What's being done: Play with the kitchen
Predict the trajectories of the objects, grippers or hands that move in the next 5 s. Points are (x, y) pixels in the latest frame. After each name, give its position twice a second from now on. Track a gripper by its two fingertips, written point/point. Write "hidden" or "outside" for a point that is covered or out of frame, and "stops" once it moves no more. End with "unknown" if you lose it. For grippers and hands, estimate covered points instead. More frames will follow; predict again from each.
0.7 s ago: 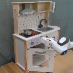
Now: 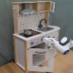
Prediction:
gripper: (43, 37)/(48, 37) (45, 36)/(49, 36) (47, 35)/(51, 36) (47, 35)/(51, 35) (46, 36)/(50, 36) (46, 38)/(50, 37) (45, 39)/(49, 38) (43, 39)/(47, 38) (41, 40)/(45, 38) (40, 40)/(44, 38) (42, 39)/(42, 39)

